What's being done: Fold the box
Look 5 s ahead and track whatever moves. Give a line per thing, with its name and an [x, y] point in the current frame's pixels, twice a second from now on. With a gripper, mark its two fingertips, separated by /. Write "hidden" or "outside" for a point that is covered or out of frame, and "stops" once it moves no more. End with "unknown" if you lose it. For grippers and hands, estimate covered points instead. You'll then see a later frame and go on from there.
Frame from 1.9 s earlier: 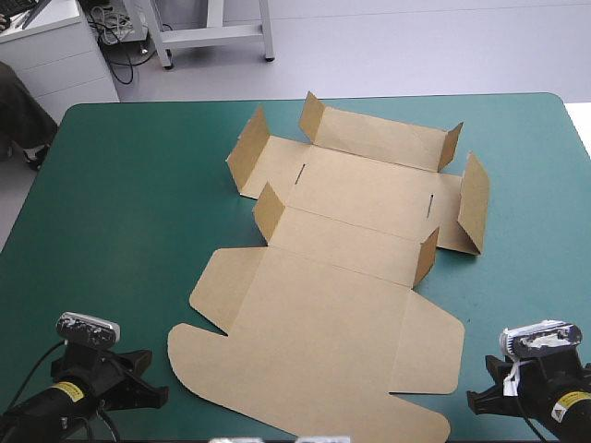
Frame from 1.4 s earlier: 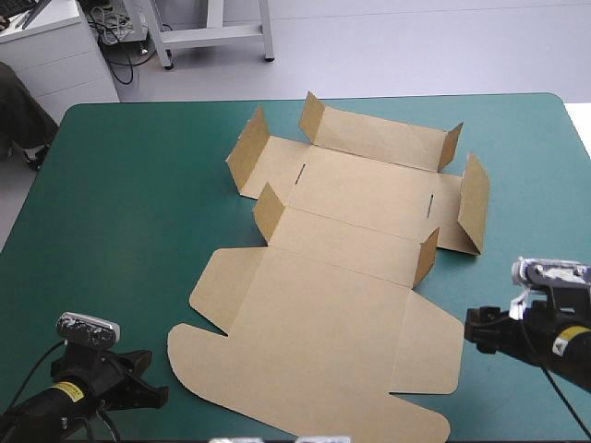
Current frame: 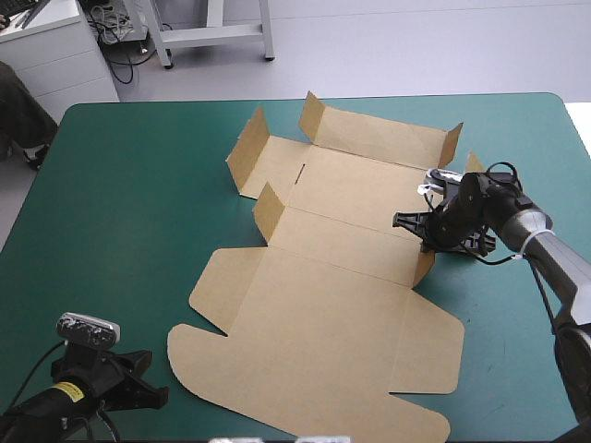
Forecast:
brown cardboard box: [336, 269] [339, 272] [366, 270] [365, 269] [335, 272] [334, 287] [338, 295] stops
left gripper: [139, 357]/[146, 360] [139, 357]/[146, 360] [139, 357]/[146, 360] [139, 357]/[146, 360] [139, 357]/[146, 360] [139, 357]/[146, 360] [139, 357]/[146, 360] [139, 357]/[146, 360] [139, 357]/[146, 360] [137, 341]/[144, 344] [142, 297]/[147, 301]
right gripper: [426, 251]/[442, 254] [426, 243]/[432, 244] [427, 195]/[432, 193] [399, 163]/[402, 159] [352, 159]/[353, 153] [332, 184]/[333, 179] [328, 194]/[333, 177] [366, 187]/[380, 163] [433, 175]/[457, 153] [497, 237]/[526, 226] [502, 344]/[531, 335]

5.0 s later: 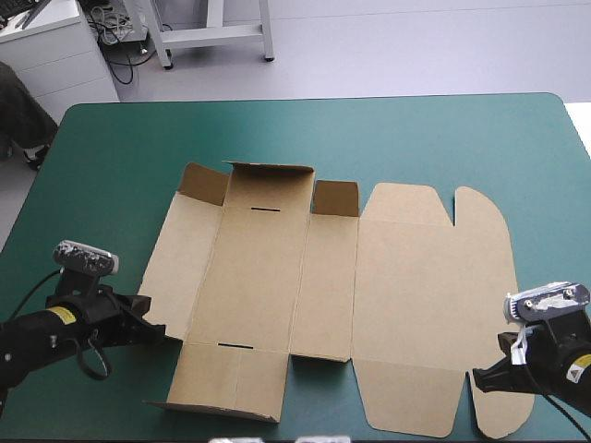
brown cardboard box: [338, 295] [338, 295] [338, 295] [338, 295] [338, 295] [338, 295] [339, 295] [340, 295] [341, 287] [342, 277] [351, 286]
left gripper: [141, 300]/[147, 304] [151, 241]/[157, 245] [167, 219]/[180, 235] [168, 231]/[172, 251] [156, 251]/[139, 266] [155, 265]/[127, 276] [167, 271]/[145, 278] [179, 277]/[163, 279] [192, 249]/[180, 250] [206, 214]/[197, 213] [250, 173]/[244, 168]
right gripper: [502, 343]/[531, 334] [505, 357]/[531, 348] [507, 360]/[533, 351] [507, 359]/[533, 350] [507, 359]/[533, 349] [507, 358]/[533, 349] [507, 357]/[533, 348] [507, 356]/[533, 347] [512, 353]/[538, 344] [517, 349]/[545, 341] [549, 353]/[577, 345]

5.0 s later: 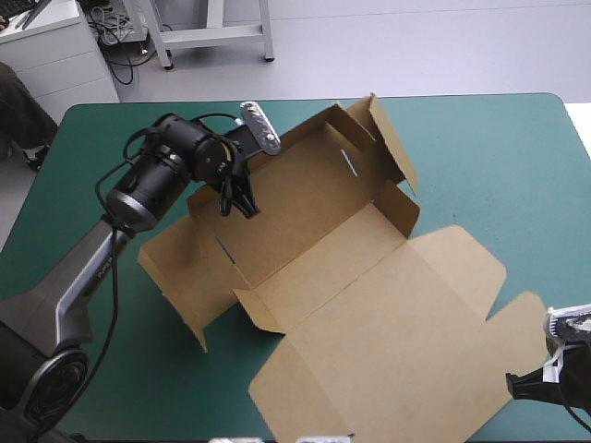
brown cardboard box: [351, 285] [343, 300] [318, 312] [316, 310] stops
left gripper: [248, 173]/[243, 168] [280, 181]/[278, 174] [283, 208]/[284, 198] stops
right gripper: [549, 353]/[577, 345] [549, 353]/[577, 345] [547, 352]/[577, 345] [542, 345]/[577, 341] [532, 327]/[575, 325] [500, 259]/[542, 258] [465, 183]/[504, 182] [441, 161]/[482, 160] [423, 166]/[468, 166] [432, 204]/[461, 205] [424, 245]/[432, 242]

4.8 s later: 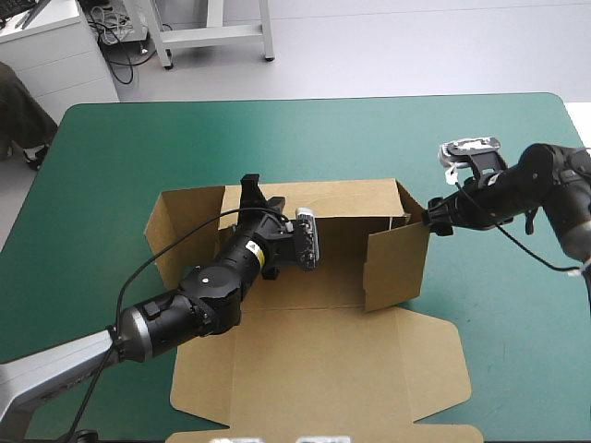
brown cardboard box: [313, 311] [311, 312] [310, 311] [310, 311] [311, 311] [315, 310] [332, 309] [349, 307] stops
left gripper: [281, 209]/[282, 199] [281, 209]/[282, 199] [279, 208]/[280, 199] [279, 209]/[280, 200] [280, 212]/[281, 202] [282, 212]/[283, 203] [287, 222]/[287, 204] [293, 233]/[291, 206] [232, 213]/[236, 195] [134, 161]/[152, 170] [108, 203]/[121, 208]
right gripper: [440, 232]/[449, 230] [407, 260]/[414, 256] [385, 256]/[410, 243] [374, 251]/[408, 233] [382, 242]/[407, 229] [392, 231]/[405, 226] [405, 228]/[416, 225] [418, 226]/[428, 223] [418, 226]/[428, 223] [418, 226]/[428, 223] [419, 219]/[429, 217]

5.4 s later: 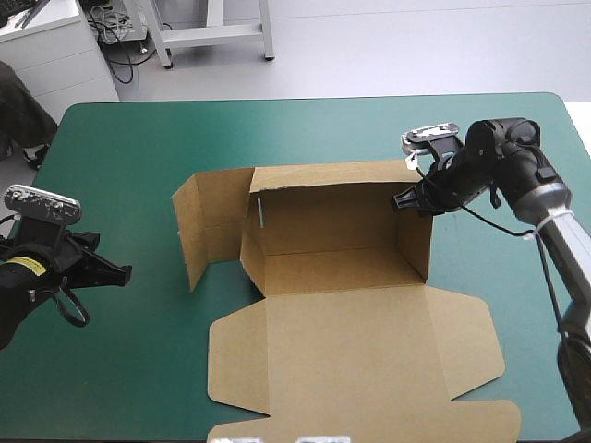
brown cardboard box: [344, 302] [344, 304] [344, 305] [344, 305] [344, 305] [344, 305] [345, 304] [349, 297] [371, 268] [406, 227] [393, 229]
left gripper: [88, 238]/[95, 241] [88, 238]/[95, 241] [88, 238]/[95, 241] [88, 238]/[95, 241] [89, 238]/[96, 241] [90, 239]/[97, 242] [90, 240]/[98, 243] [90, 240]/[97, 243] [86, 241]/[93, 244] [80, 243]/[87, 246] [128, 244]/[133, 247]
right gripper: [420, 213]/[429, 211] [393, 210]/[410, 206] [379, 188]/[402, 183] [407, 169]/[436, 162] [397, 204]/[430, 194] [392, 211]/[423, 202] [391, 213]/[414, 207] [400, 204]/[409, 201] [435, 164]/[444, 161] [517, 120]/[527, 118] [508, 117]/[518, 115]

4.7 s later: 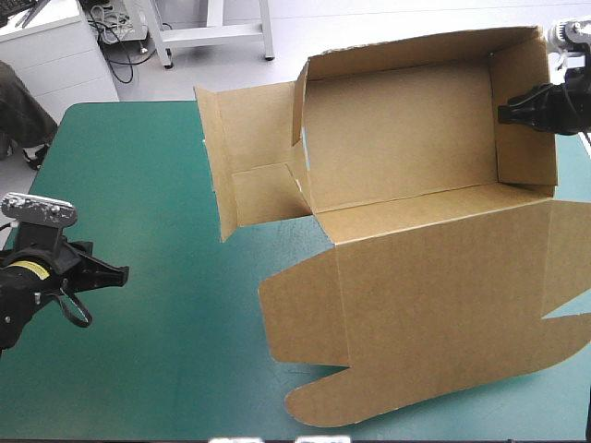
brown cardboard box: [406, 223] [387, 231] [355, 241] [349, 246] [362, 249] [363, 247] [356, 241] [352, 237] [343, 231] [337, 226] [331, 221]
left gripper: [81, 246]/[89, 249] [149, 243]/[153, 247] [176, 223]/[178, 228] [202, 214]/[204, 219] [224, 209]/[225, 213] [240, 194]/[241, 199] [239, 188]/[240, 194] [246, 184]/[247, 189] [246, 171]/[244, 175] [237, 153]/[229, 154] [231, 139]/[218, 139]
right gripper: [525, 114]/[535, 113] [501, 118]/[511, 116] [467, 123]/[477, 119] [449, 131]/[459, 127] [445, 132]/[455, 128] [432, 130]/[442, 126] [420, 127]/[430, 124] [419, 126]/[429, 122] [418, 124]/[428, 122] stops

